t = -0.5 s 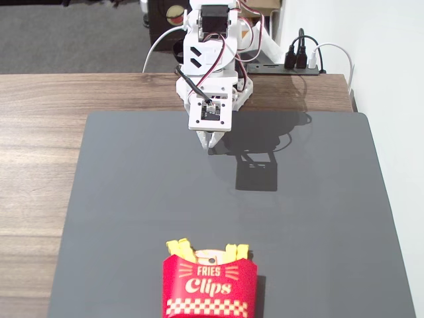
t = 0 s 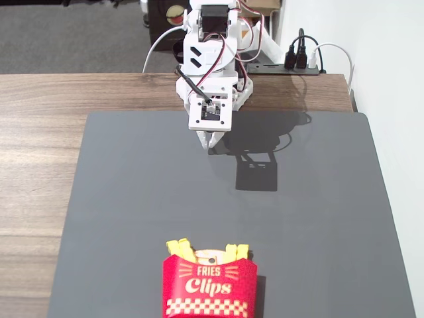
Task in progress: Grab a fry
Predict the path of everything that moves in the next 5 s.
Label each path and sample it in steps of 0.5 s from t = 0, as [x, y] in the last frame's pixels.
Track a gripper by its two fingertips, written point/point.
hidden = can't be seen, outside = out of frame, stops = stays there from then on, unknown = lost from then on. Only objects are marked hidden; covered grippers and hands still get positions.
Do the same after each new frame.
yellow fry clip: [197, 273] [197, 273] [197, 273] [197, 273] [197, 273] [197, 273] [197, 273] [198, 276] [201, 280] [204, 273] [207, 254]
gripper: [207, 147]/[207, 147] [207, 147]/[208, 147] [207, 147]/[208, 147] [201, 136]/[205, 137] [172, 151]/[196, 154] [159, 193]/[184, 196] [170, 235]/[195, 237] [174, 257]/[197, 258] [179, 259]/[186, 260] [181, 253]/[187, 253] [187, 222]/[193, 222]

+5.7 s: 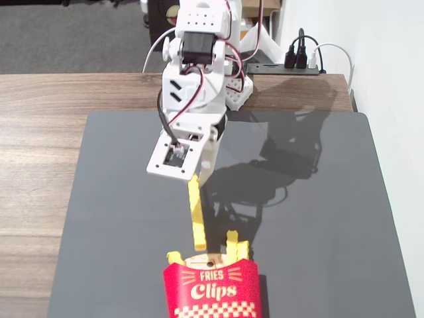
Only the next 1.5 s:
yellow fry clip: [197, 213] [204, 188] [212, 162] [218, 142]
gripper: [188, 186]/[194, 187] [195, 151]/[200, 152] [196, 122]/[202, 123] [203, 117]/[209, 117]

